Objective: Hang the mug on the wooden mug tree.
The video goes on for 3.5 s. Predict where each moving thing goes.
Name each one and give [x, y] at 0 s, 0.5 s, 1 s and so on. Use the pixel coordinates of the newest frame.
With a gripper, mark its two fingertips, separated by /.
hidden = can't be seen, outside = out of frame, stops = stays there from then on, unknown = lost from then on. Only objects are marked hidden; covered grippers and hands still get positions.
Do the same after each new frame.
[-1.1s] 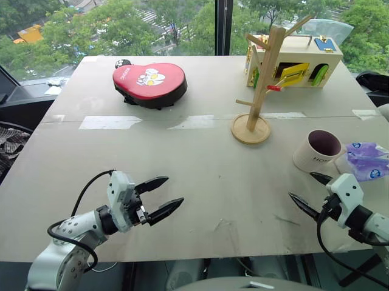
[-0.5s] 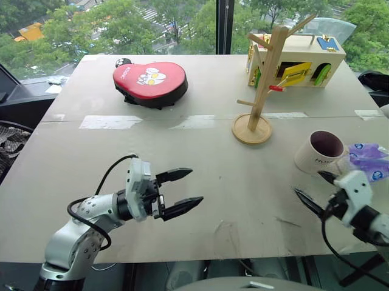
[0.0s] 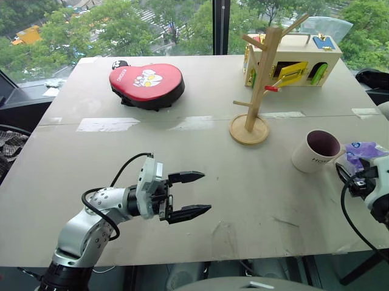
pale pink mug: [318, 152] [314, 149] [307, 146] [303, 144] [302, 129] [286, 110] [272, 106] [260, 110]
left gripper: [205, 175]/[211, 206] [205, 178]/[211, 210] [204, 177]/[212, 207] [203, 174]/[212, 204] [201, 169]/[212, 198] [190, 159]/[203, 185] [180, 157]/[195, 184] [173, 145]/[190, 171]
right gripper: [336, 163]/[359, 158] [329, 154]/[348, 149] [324, 147]/[334, 142] [321, 139]/[325, 135] [323, 120]/[326, 115] [307, 94]/[310, 89] [291, 88]/[294, 83] [271, 97]/[274, 92]

